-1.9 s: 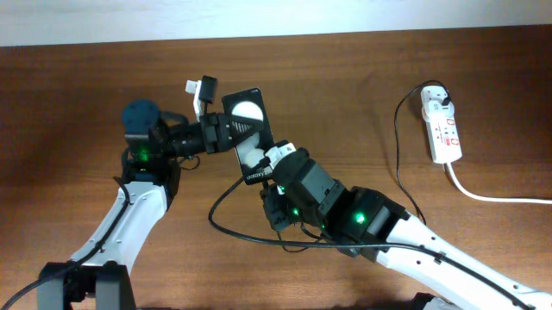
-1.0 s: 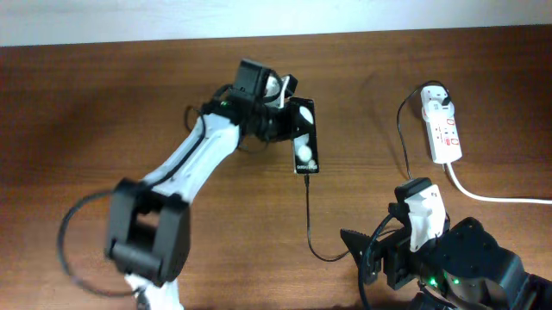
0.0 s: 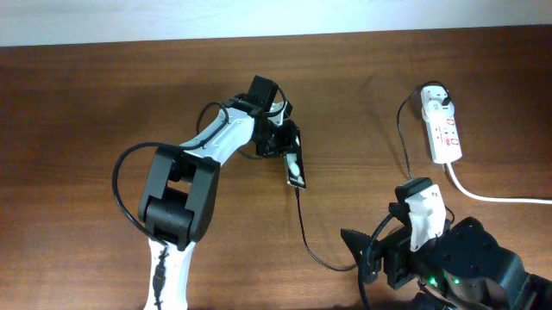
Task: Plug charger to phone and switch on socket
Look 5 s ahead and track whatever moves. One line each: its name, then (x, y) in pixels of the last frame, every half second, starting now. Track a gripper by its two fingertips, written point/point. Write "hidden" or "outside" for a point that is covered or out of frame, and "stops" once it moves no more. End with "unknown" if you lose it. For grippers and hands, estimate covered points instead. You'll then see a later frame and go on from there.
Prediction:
robot's left gripper: (296, 149)/(297, 149) (293, 149)/(295, 149) (287, 151)/(294, 149) (281, 153)/(299, 148) (261, 154)/(294, 147) (174, 132)/(220, 124) (97, 183)/(159, 170) outside/(77, 308) outside outside outside
robot's right gripper: (344, 232)/(389, 207) (344, 232)/(389, 207) (344, 232)/(389, 207) (344, 232)/(389, 207) (344, 232)/(389, 207) (344, 232)/(389, 207) (344, 232)/(389, 207) (359, 212)/(407, 197) (449, 214)/(500, 221) (448, 222)/(500, 233) (428, 223)/(473, 225)

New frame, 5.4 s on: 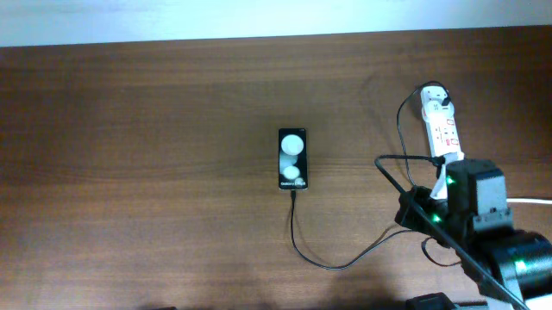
robot's left gripper: outside (87, 237)/(129, 214) (125, 209)/(160, 191) (126, 208)/(161, 191) (126, 206)/(161, 190) (125, 206)/(161, 190) (125, 206)/(161, 190) (125, 206)/(161, 190) (124, 205)/(167, 192) (134, 199)/(180, 196) (134, 199)/(180, 196)
robot's right gripper: (402, 198)/(403, 198) (399, 205)/(400, 205) (398, 206)/(401, 207) (435, 182)/(435, 182) (467, 116)/(467, 116) (458, 114)/(458, 114) (447, 121)/(447, 121) (472, 131)/(473, 131) (472, 176)/(472, 176) (475, 191)/(489, 198) (456, 182)/(510, 210)

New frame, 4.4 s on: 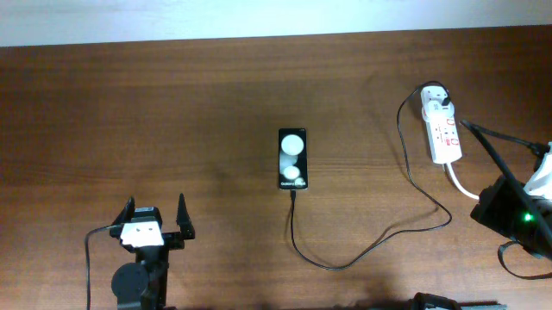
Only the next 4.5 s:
robot's right gripper: (482, 195)/(482, 195) (455, 180)/(507, 208) (413, 173)/(462, 178) (393, 180)/(435, 175) (389, 183)/(429, 184) (385, 185)/(426, 186) stops

